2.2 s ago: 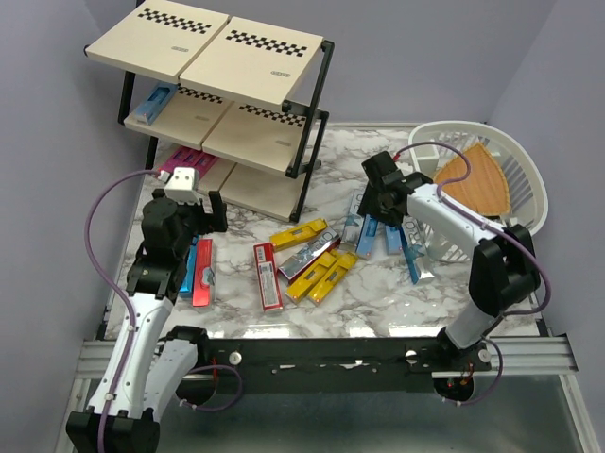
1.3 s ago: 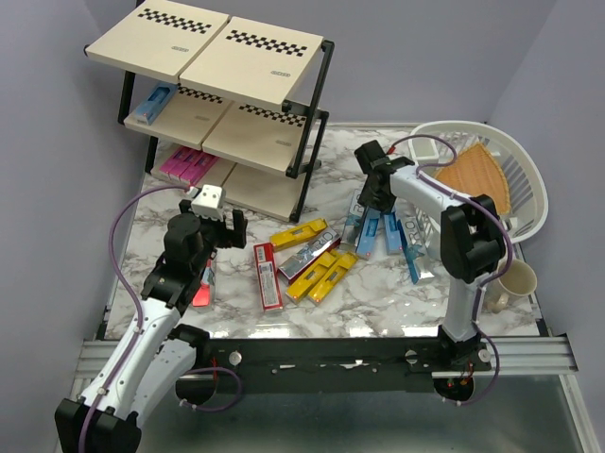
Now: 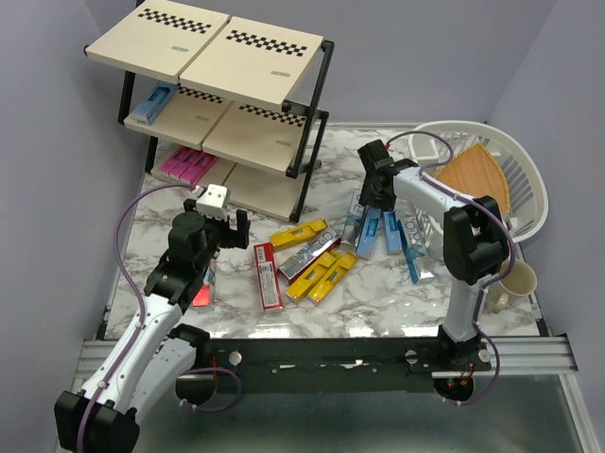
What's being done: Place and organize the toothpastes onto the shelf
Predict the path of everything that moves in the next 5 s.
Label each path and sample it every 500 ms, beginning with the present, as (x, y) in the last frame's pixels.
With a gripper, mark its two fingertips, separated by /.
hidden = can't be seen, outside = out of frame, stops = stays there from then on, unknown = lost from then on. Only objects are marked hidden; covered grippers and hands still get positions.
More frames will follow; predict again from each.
robot's left gripper: (217, 213)/(250, 220) (218, 213)/(250, 221) (218, 214)/(250, 221) (219, 214)/(251, 222) (219, 214)/(251, 222) (220, 213)/(252, 222) (244, 221)/(272, 234) (302, 222)/(330, 242) (354, 224)/(383, 244) (347, 231)/(373, 249) (343, 241)/(362, 257)
robot's right gripper: (367, 206)/(382, 209) (366, 206)/(383, 210) (370, 209)/(386, 212) (367, 210)/(383, 213) (367, 212)/(382, 215) (364, 217)/(380, 221) (368, 220)/(380, 224) (368, 215)/(381, 220) (364, 222)/(376, 228) stops

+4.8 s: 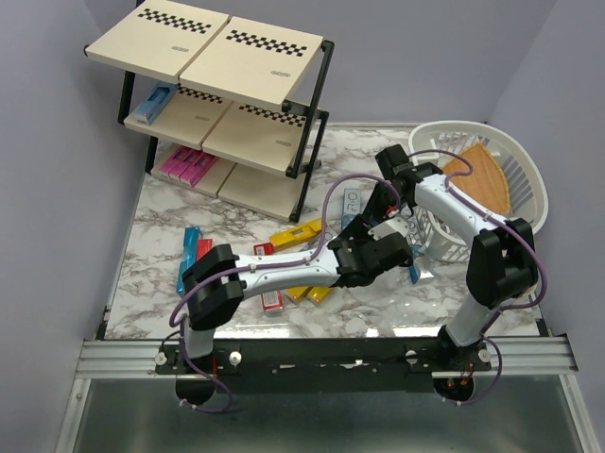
light blue toothpaste box: hidden hidden hidden hidden hidden (275, 202) (216, 165) (188, 131) (182, 120) (176, 112) (176, 114)
robot's left gripper: (344, 237)/(367, 256) (346, 242)/(361, 255) (349, 244)/(362, 255) (350, 247)/(360, 255) (326, 245)/(337, 253) (257, 223)/(271, 227) (206, 187)/(220, 188) (175, 148)/(188, 150) (164, 121)/(176, 124) (167, 119)/(178, 122) (160, 115)/(182, 120)
robot's right gripper: (362, 224)/(374, 230) (360, 223)/(372, 230) (360, 222)/(372, 229) (355, 221)/(373, 233) (355, 196)/(382, 209) (365, 189)/(395, 198) (366, 186)/(397, 192) (366, 199)/(395, 202) (368, 205)/(397, 206) stops

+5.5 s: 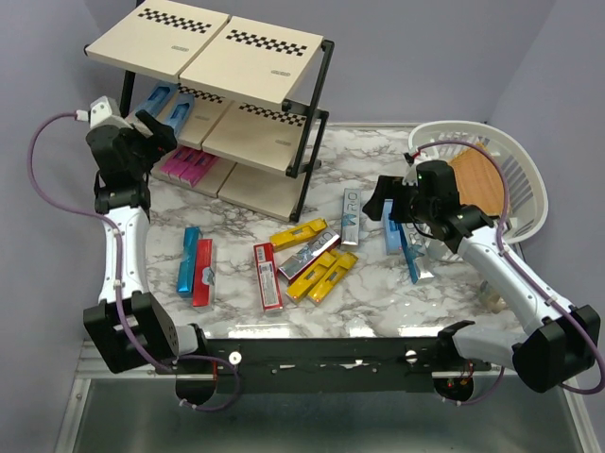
robot's left gripper: (143, 142)/(170, 127) (157, 155)/(170, 130) (163, 148)/(171, 126) (165, 141)/(169, 128) (162, 132)/(163, 122) (155, 126)/(155, 116) (154, 133)/(153, 113) (149, 144)/(151, 118) (149, 127)/(150, 112) (152, 125)/(154, 110) (154, 128)/(160, 111)

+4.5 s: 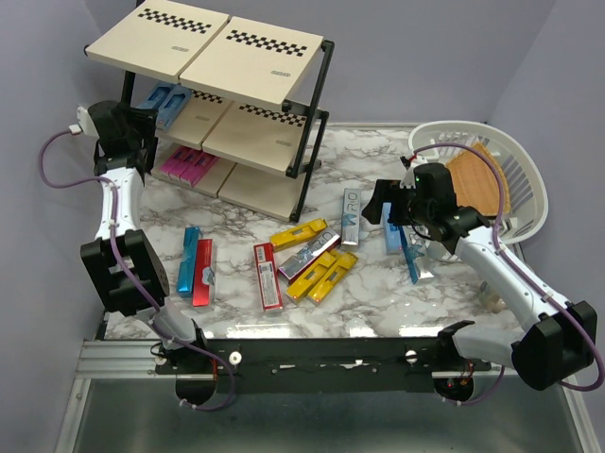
robot's left gripper: (152, 125)/(154, 110) (154, 128)/(160, 111) (181, 122)/(184, 102) (180, 121)/(180, 99) (176, 115)/(176, 92) (173, 112)/(172, 90) (170, 112)/(169, 89) (167, 113)/(165, 89) (164, 116)/(164, 89) (116, 122)/(137, 93) (136, 173)/(171, 159)
robot's right gripper: (364, 212)/(392, 211) (364, 212)/(391, 211) (363, 213)/(391, 212) (365, 212)/(394, 211) (365, 209)/(394, 208) (366, 209)/(395, 207) (366, 208)/(395, 207) (366, 208)/(395, 207) (367, 208)/(396, 207) (370, 209)/(399, 208) (373, 203)/(403, 205)

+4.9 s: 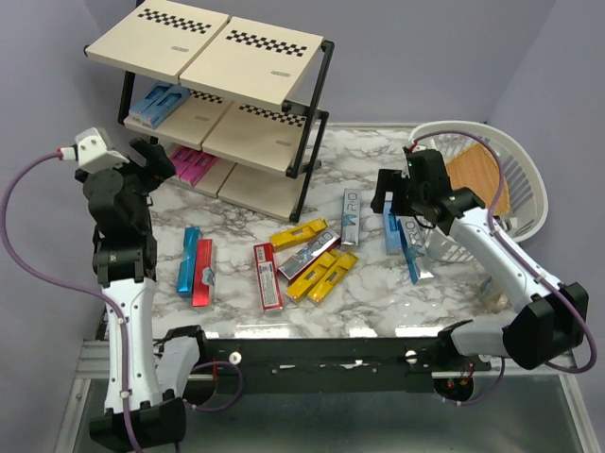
light blue toothpaste box: (391, 227) (391, 227) (391, 227) (390, 229) (387, 233) (384, 240) (376, 239) (366, 236) (362, 235) (358, 234) (357, 232)
robot's left gripper: (125, 162)/(160, 145) (161, 209)/(197, 202) (180, 223)/(215, 221) (186, 219)/(221, 220) (191, 218)/(226, 220) (216, 219)/(248, 227) (296, 223)/(324, 244) (351, 233)/(374, 259) (351, 232)/(374, 254) (347, 238)/(363, 254) (348, 242)/(358, 251)
robot's right gripper: (373, 204)/(404, 205) (366, 197)/(395, 198) (377, 197)/(402, 196) (375, 210)/(395, 209) (376, 214)/(389, 215) (381, 220)/(394, 223) (374, 216)/(386, 222) (364, 214)/(375, 222) (362, 215)/(373, 223) (362, 214)/(372, 222) (357, 211)/(372, 223)

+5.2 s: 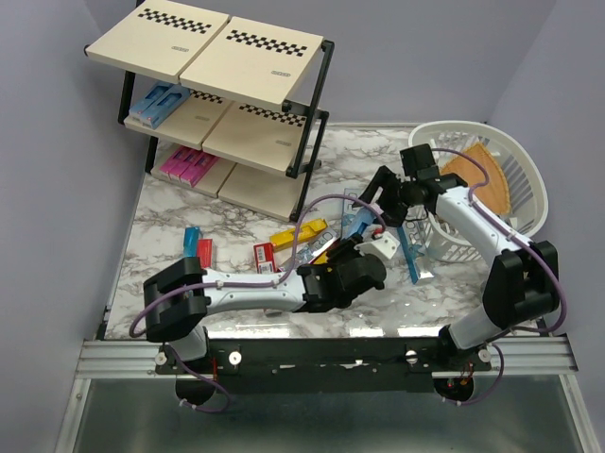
light blue toothpaste box: (356, 230) hidden (287, 201) (236, 162) (193, 128) (183, 113) stops
robot's left gripper: (344, 242)/(354, 251) (317, 243)/(328, 250) (274, 213)/(286, 218) (233, 171)/(245, 174) (181, 140)/(193, 141) (170, 119)/(181, 121) (167, 109)/(185, 112) (158, 130)/(185, 127) (159, 149)/(174, 126) (165, 147)/(171, 125) (168, 141)/(170, 123)
robot's right gripper: (354, 205)/(374, 221) (356, 186)/(380, 195) (363, 180)/(388, 183) (362, 186)/(387, 189) (359, 193)/(383, 191) (361, 195)/(385, 191) (360, 195)/(385, 192) (360, 195)/(385, 191) (360, 199)/(385, 195) stops

